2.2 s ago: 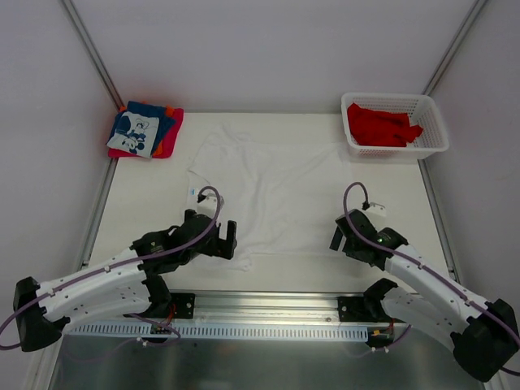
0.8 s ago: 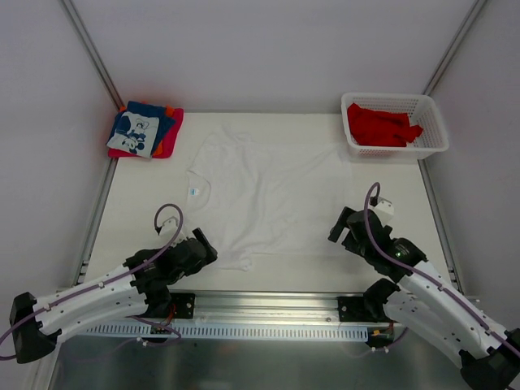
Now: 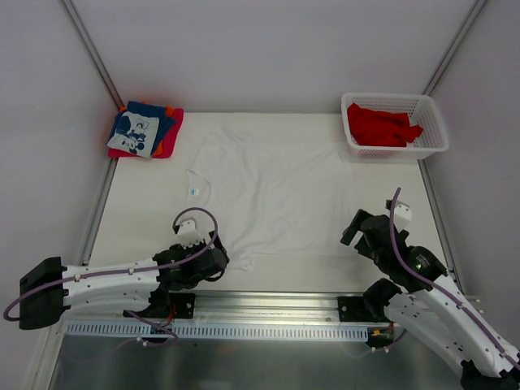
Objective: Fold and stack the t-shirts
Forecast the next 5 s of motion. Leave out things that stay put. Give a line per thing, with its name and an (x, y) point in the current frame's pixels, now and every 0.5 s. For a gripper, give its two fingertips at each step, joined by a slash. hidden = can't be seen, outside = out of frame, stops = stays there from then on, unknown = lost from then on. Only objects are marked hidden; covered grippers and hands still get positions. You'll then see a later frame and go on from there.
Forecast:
robot's left gripper: (198, 258)/(224, 250) (214, 263)/(241, 259) (210, 262)/(236, 257) (206, 263)/(232, 257) (202, 264)/(228, 258) (201, 264)/(227, 258) (203, 263)/(224, 258) (205, 265)/(223, 260) (208, 275)/(227, 269) (217, 276)/(235, 271) (218, 275)/(233, 270)
robot's right gripper: (346, 232)/(373, 244) (337, 241)/(363, 252) (339, 237)/(364, 247) (348, 242)/(371, 255) (351, 244)/(365, 254) (356, 250)/(356, 250) stops

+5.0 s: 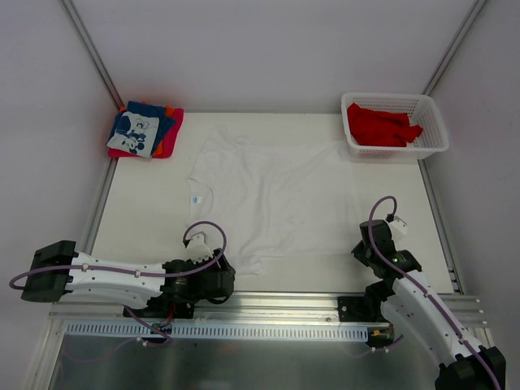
white t-shirt: (268, 200) (268, 200) (268, 201) (268, 201) (268, 197) (267, 192) (267, 189) (267, 184) (267, 182) stops
robot's left gripper: (218, 275)/(233, 270) (214, 270)/(228, 264) (216, 268)/(216, 268) (219, 264)/(219, 264) (215, 252)/(215, 252) (202, 235)/(202, 235) (200, 228)/(200, 228) (209, 205)/(209, 205) (214, 201)/(214, 201) (212, 191)/(213, 191) (204, 187)/(204, 187)
robot's right gripper: (358, 250)/(358, 250) (358, 250)/(358, 250) (358, 250)/(358, 250) (359, 245)/(359, 245) (357, 241)/(357, 241) (352, 225)/(352, 225) (351, 217)/(351, 217) (353, 206)/(353, 206) (351, 202)/(351, 202) (347, 191)/(347, 191) (345, 187)/(345, 187)

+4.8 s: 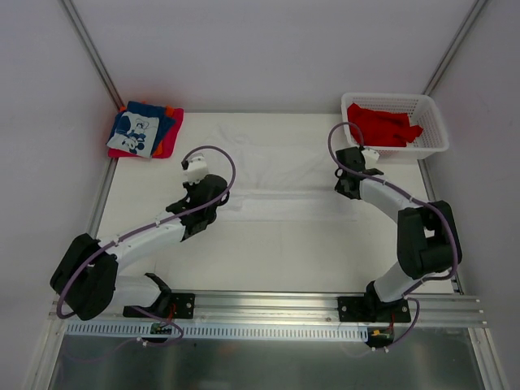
robot's left gripper: (204, 188)/(205, 188) (205, 188)/(205, 187) (204, 189)/(206, 189) (193, 186)/(219, 180) (186, 195)/(213, 185) (187, 215)/(212, 204) (198, 211)/(221, 202) (202, 206)/(223, 198) (206, 206)/(220, 201) (213, 203)/(214, 203) (209, 204)/(218, 200)
robot's right gripper: (347, 190)/(347, 190) (344, 187)/(344, 187) (334, 180)/(357, 190) (335, 179)/(359, 189) (345, 166)/(372, 179) (366, 189)/(395, 204) (378, 201)/(408, 218) (374, 206)/(404, 222) stops

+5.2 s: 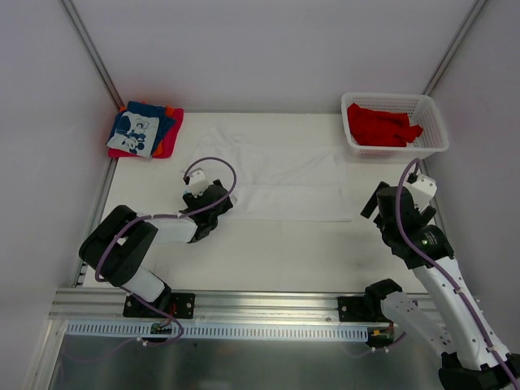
white t-shirt: (266, 180) (265, 180) (264, 180) (264, 180) (263, 179) (261, 178) (261, 177) (261, 174) stops
robot's left gripper: (205, 204)/(223, 196) (206, 200)/(222, 193) (209, 192)/(219, 188) (211, 193)/(212, 192) (212, 180)/(213, 180) (214, 157)/(215, 157) (205, 157)/(228, 146) (197, 99)/(224, 90) (200, 117)/(224, 109) (183, 159)/(208, 148) (174, 191)/(198, 179)
robot's right gripper: (374, 206)/(404, 221) (374, 207)/(404, 222) (374, 207)/(405, 223) (375, 208)/(406, 224) (375, 208)/(405, 223) (369, 210)/(399, 224) (365, 211)/(395, 223) (358, 203)/(388, 213) (357, 192)/(388, 201) (335, 194)/(365, 201) (341, 197)/(370, 204)

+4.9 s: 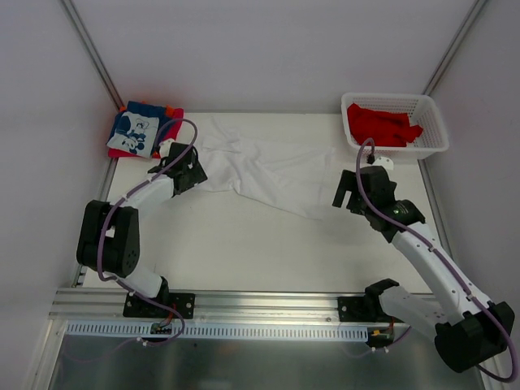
white t-shirt: (261, 171) (261, 171) (261, 171) (261, 171) (260, 171) (255, 178) (253, 184) stops
robot's left gripper: (174, 190)/(199, 178) (174, 197)/(197, 183) (174, 195)/(196, 180) (175, 189)/(196, 175) (187, 183)/(189, 182) (186, 199)/(187, 199) (188, 216)/(189, 216) stops
robot's right gripper: (339, 196)/(368, 203) (350, 202)/(380, 210) (350, 211)/(381, 219) (350, 213)/(380, 221) (353, 214)/(383, 222) (355, 217)/(385, 225) (344, 209)/(374, 215) (317, 188)/(343, 194) (321, 207)/(343, 217) (324, 212)/(330, 215) (327, 213)/(327, 213)

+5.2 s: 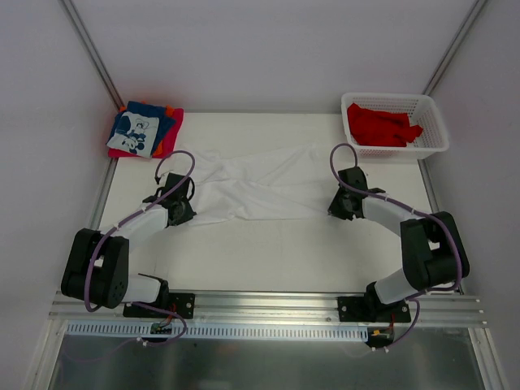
robot's left gripper: (186, 217)/(187, 217) (188, 221)/(189, 221) (186, 236)/(211, 225) (187, 192)/(214, 182) (176, 184)/(201, 176) (166, 141)/(185, 133) (173, 140)/(191, 132) (177, 152)/(194, 141) (185, 155)/(203, 145) (188, 157)/(200, 150) (191, 158)/(193, 157)
robot's right gripper: (332, 212)/(332, 213) (344, 212)/(344, 212) (340, 210)/(364, 223) (343, 175)/(369, 187) (327, 159)/(348, 171) (321, 163)/(341, 175) (322, 164)/(341, 177) (327, 160)/(347, 172) (328, 167)/(349, 179) (326, 168)/(346, 180) (324, 161)/(343, 173)

